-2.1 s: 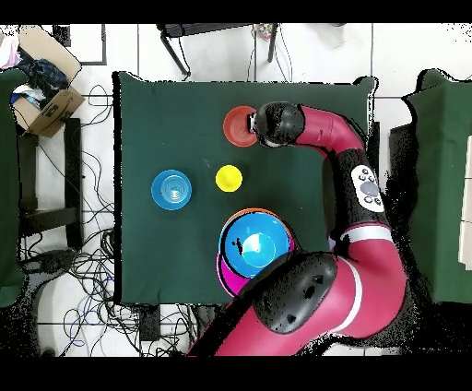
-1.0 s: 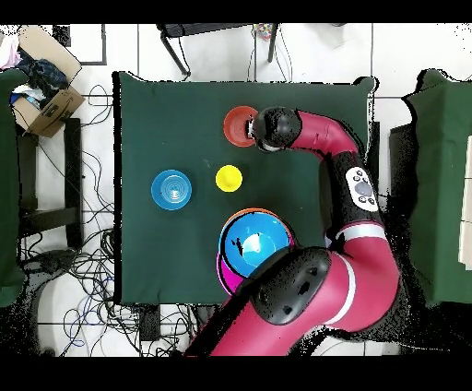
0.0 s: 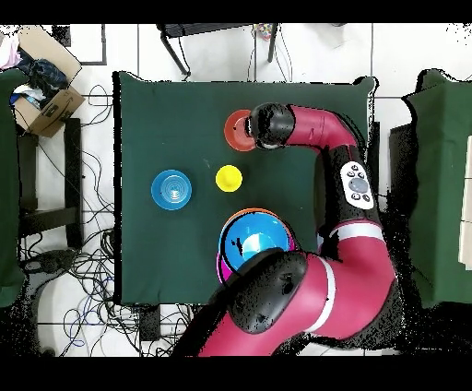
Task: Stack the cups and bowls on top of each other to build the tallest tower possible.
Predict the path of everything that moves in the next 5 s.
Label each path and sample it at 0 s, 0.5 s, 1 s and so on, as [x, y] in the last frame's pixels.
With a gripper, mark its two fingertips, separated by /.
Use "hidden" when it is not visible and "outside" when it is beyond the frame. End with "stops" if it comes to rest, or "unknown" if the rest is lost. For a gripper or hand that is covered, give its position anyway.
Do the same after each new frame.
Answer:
small red bowl: [244, 131] [256, 131] [270, 134] [265, 129] [261, 123] [258, 125] [263, 139] [265, 148] [250, 167] [248, 193] [250, 201]
gripper: [261, 124]/[261, 124] [272, 125]/[272, 125] [289, 128]/[289, 128] [288, 124]/[288, 124] [286, 114]/[286, 114] [284, 109]/[284, 109] [291, 125]/[291, 125] [297, 134]/[297, 134] [282, 150]/[282, 150] [275, 176]/[275, 176] [277, 187]/[277, 187]

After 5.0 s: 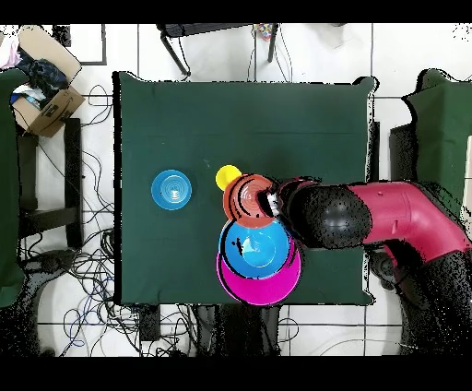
small red bowl: [250, 201] [247, 200] [247, 199] [248, 202] [250, 208] [251, 216] [250, 219] [250, 221] [250, 223] [251, 225] [249, 230]
gripper: [276, 187]/[276, 187] [274, 186]/[274, 186] [274, 184]/[274, 184] [274, 186]/[274, 186] [275, 194]/[275, 194] [275, 202]/[275, 202] [274, 204]/[274, 204] [274, 206]/[274, 206] [275, 207]/[275, 207] [274, 209]/[274, 209] [272, 216]/[272, 216]

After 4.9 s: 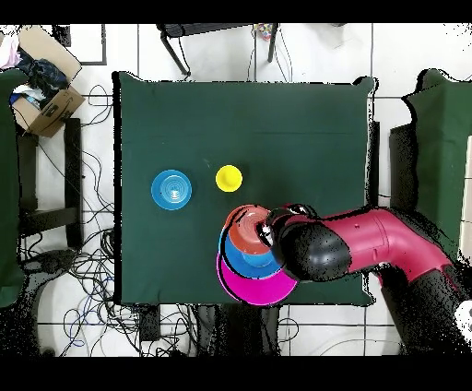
small red bowl: [249, 229] [249, 234] [249, 235] [249, 234] [249, 235] [251, 221] [253, 176] [286, 128] [300, 113] stops
large blue bowl: [255, 245] [255, 245] [255, 245] [255, 245] [255, 245] [252, 228] [252, 183] [255, 131] [242, 115] [234, 115] [233, 115]
large magenta bowl: [259, 264] [259, 264] [259, 264] [259, 264] [259, 264] [255, 257] [251, 236] [248, 228] stops
yellow cup: [229, 179] [229, 179] [229, 179] [229, 179] [229, 179] [230, 178] [233, 175] [235, 162] [234, 161] [239, 168] [243, 170]
orange cup: hidden hidden hidden hidden hidden [259, 254] [254, 224] [249, 212] [248, 212] stops
gripper: [273, 213]/[273, 213] [270, 219]/[270, 219] [270, 219]/[270, 219] [270, 217]/[270, 217] [269, 218]/[271, 217] [263, 222]/[278, 213] [263, 221]/[278, 213] [262, 220]/[277, 212] [260, 221]/[275, 213] [260, 220]/[274, 212] [249, 191]/[263, 183]

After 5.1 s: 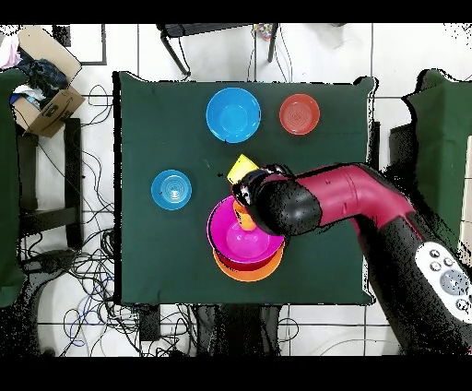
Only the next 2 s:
yellow cup: [243, 170] [240, 169] [233, 164] stops
gripper: [246, 185]/[261, 176] [242, 154]/[256, 146] [252, 128]/[267, 121] [259, 114]/[274, 108] [259, 118]/[273, 114]

